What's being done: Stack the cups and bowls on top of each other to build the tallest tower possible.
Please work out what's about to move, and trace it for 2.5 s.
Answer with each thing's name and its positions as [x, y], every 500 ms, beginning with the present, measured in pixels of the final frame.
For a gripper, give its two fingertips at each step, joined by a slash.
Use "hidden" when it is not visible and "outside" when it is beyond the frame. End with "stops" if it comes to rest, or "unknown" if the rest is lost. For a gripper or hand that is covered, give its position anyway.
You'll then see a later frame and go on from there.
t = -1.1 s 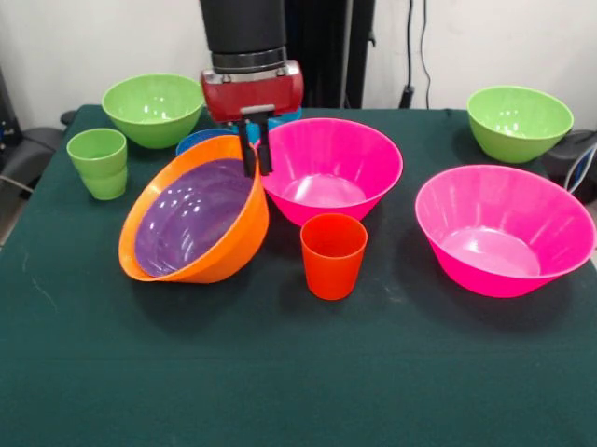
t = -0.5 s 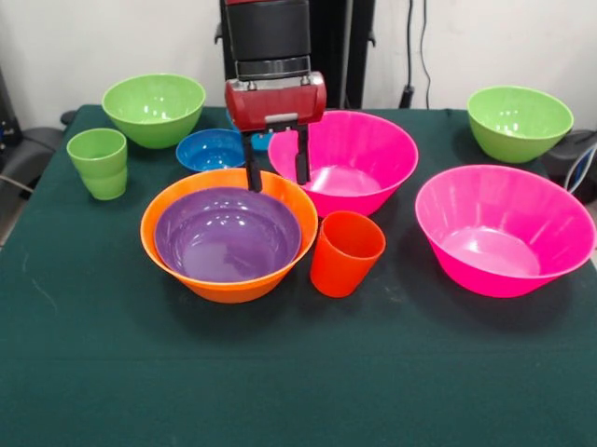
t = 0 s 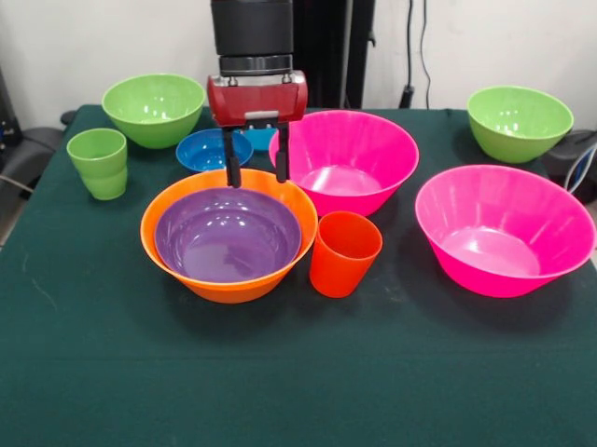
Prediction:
gripper: [281, 180]/[246, 183] [278, 174]/[243, 176] [313, 147]/[277, 147] [324, 130]/[291, 128] [302, 127]/[270, 124] [261, 125]/[261, 125]

